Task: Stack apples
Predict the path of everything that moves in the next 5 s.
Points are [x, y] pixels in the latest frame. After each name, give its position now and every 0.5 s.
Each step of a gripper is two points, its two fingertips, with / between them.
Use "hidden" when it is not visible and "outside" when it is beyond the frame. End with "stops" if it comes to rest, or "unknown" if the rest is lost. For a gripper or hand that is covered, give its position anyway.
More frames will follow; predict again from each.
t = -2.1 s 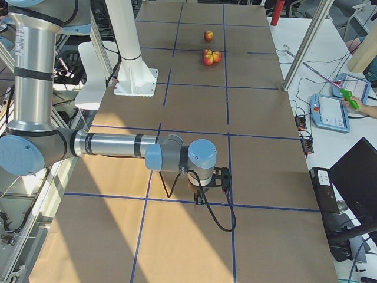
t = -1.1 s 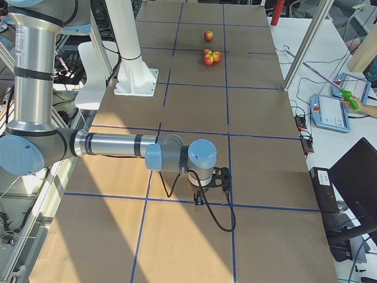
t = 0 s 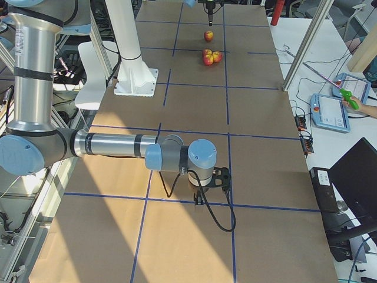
red-yellow apple: [209, 36] [209, 36] [209, 36] [209, 36] [209, 36] [210, 36] [211, 37] [209, 44] [209, 48] stops
right gripper: [210, 26]/[210, 22] [210, 32]/[210, 28] [210, 36]/[210, 32] [211, 37]/[211, 33] [212, 38]/[211, 34] [214, 37]/[212, 34] [215, 37]/[213, 34] [214, 45]/[211, 42] [214, 49]/[211, 46] stops

